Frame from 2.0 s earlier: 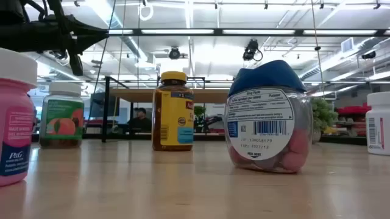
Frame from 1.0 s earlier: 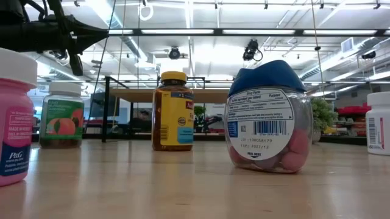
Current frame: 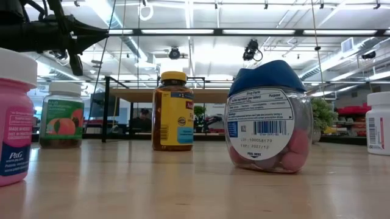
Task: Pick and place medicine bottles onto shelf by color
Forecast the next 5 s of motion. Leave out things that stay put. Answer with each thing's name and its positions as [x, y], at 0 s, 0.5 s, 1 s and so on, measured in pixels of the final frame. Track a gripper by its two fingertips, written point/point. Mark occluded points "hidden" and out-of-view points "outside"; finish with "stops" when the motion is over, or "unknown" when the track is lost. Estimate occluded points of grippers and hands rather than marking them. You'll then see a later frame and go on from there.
robot's left gripper: [109, 35]/[108, 32] [109, 35]/[108, 32] [108, 34]/[108, 31] [108, 33]/[108, 30] [106, 32]/[105, 29] [104, 30]/[103, 27] [104, 30]/[102, 27] [104, 30]/[103, 27] [105, 30]/[102, 26] [107, 33]/[106, 28] [107, 33]/[106, 29]
robot's right gripper: outside outside outside outside outside outside outside [232, 23]/[232, 27] [192, 36]/[191, 53] [169, 65]/[171, 78] [164, 76]/[168, 86]

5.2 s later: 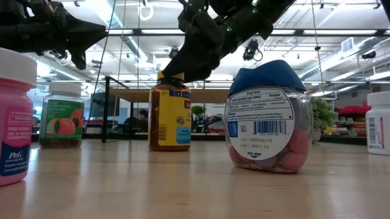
amber bottle with yellow cap: [170, 113] [175, 98] [181, 83] [193, 76] [209, 75] [226, 73] [225, 76] stops
robot's left gripper: [107, 34]/[106, 29] [108, 39]/[106, 34] [108, 47]/[107, 43] [108, 48]/[107, 43] [108, 48]/[107, 44] [108, 48]/[107, 44] [108, 50]/[107, 45] stops
robot's right gripper: [163, 74]/[166, 84] [165, 78]/[168, 85] [169, 61]/[173, 68] [204, 25]/[208, 32] [224, 47]/[231, 50] [222, 54]/[229, 58] [219, 61]/[226, 63] [220, 61]/[227, 64] [220, 66]/[228, 69] [217, 65]/[227, 69] [219, 42]/[228, 48]

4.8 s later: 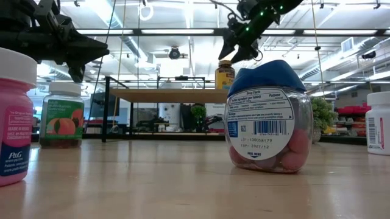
clear bottle with blue lid: [269, 118] [269, 118] [269, 118] [269, 118] [269, 118] [269, 118] [271, 117] [275, 116] [276, 117] [274, 119] [266, 106]
robot's left gripper: [108, 52]/[107, 47] [108, 52]/[107, 47] [108, 51]/[107, 45] [108, 48]/[106, 42] [106, 46]/[104, 39] [104, 45]/[101, 38] [103, 46]/[100, 39] [103, 48]/[100, 41] stops
robot's right gripper: [218, 58]/[227, 63] [223, 32]/[232, 40] [226, 24]/[229, 38] [225, 15]/[225, 38] [242, 16]/[238, 42] [238, 31]/[233, 56] [246, 33]/[240, 63] [247, 69]/[249, 96] [262, 78]/[257, 101] [272, 96]/[264, 110] [271, 103]/[262, 108]

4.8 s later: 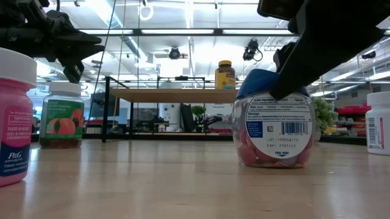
clear bottle with blue lid: [274, 119] [254, 85] [233, 52] [232, 60] [231, 68] [229, 76] stops
robot's left gripper: [103, 48]/[101, 42] [103, 50]/[100, 44] [103, 51]/[100, 44] [103, 55]/[100, 49] [103, 57]/[101, 50] [103, 56]/[101, 50] [103, 57]/[101, 51] [104, 40]/[101, 33] [105, 29]/[102, 18] [79, 81]/[69, 73] [74, 86]/[63, 75]
robot's right gripper: [272, 100]/[262, 108] [264, 90]/[257, 97] [231, 40]/[233, 45] [224, 44]/[227, 46] [224, 69]/[228, 72] [224, 69]/[228, 73] [224, 57]/[230, 62] [227, 25]/[229, 37] [232, 15]/[232, 28] [237, 42]/[236, 51] [235, 38]/[234, 48]

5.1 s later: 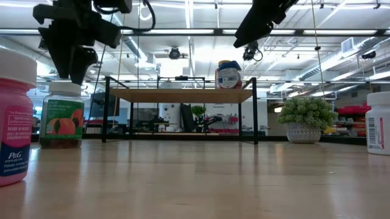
green-label vitamin bottle: [62, 116] [65, 113] [79, 97] [139, 50] [170, 60] [175, 66] [173, 67] [167, 64] [164, 59] [148, 52] [135, 59]
robot's left gripper: [76, 88]/[64, 79] [68, 99]/[55, 95] [73, 92]/[67, 88] [137, 32]/[137, 24] [168, 55]/[168, 51] [170, 56]/[170, 52] [170, 56]/[168, 53] [157, 58]/[161, 56] [155, 49]/[161, 43] [138, 43]/[142, 36] [127, 53]/[131, 48]
robot's right gripper: [235, 38]/[234, 48] [235, 38]/[234, 48] [242, 44]/[242, 54] [242, 44]/[242, 54] [242, 43]/[242, 54] [242, 43]/[242, 54] [242, 43]/[242, 54] [241, 43]/[242, 54] [241, 42]/[241, 53] [239, 41]/[240, 53] [231, 32]/[232, 45]

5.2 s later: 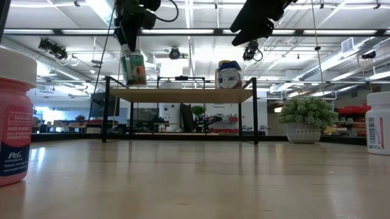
green-label vitamin bottle: [133, 66] [131, 69] [131, 71] [134, 72] [136, 73] stops
robot's left gripper: [128, 56]/[132, 51] [127, 57]/[132, 52] [126, 57]/[130, 54] [129, 58]/[134, 56] [143, 56]/[146, 54] [148, 30]/[150, 28] [153, 0]/outside [131, 4]/[132, 1] [116, 40]/[125, 40] [115, 63]/[120, 64] [127, 72]/[128, 72]
robot's right gripper: [231, 32]/[232, 45] [231, 32]/[232, 45] [231, 32]/[232, 45] [231, 32]/[232, 46] [231, 32]/[233, 46] [219, 19]/[222, 33] [198, 4]/[203, 18] [170, 21]/[180, 31] [160, 20]/[171, 28] [164, 35]/[174, 41] [164, 34]/[174, 40]

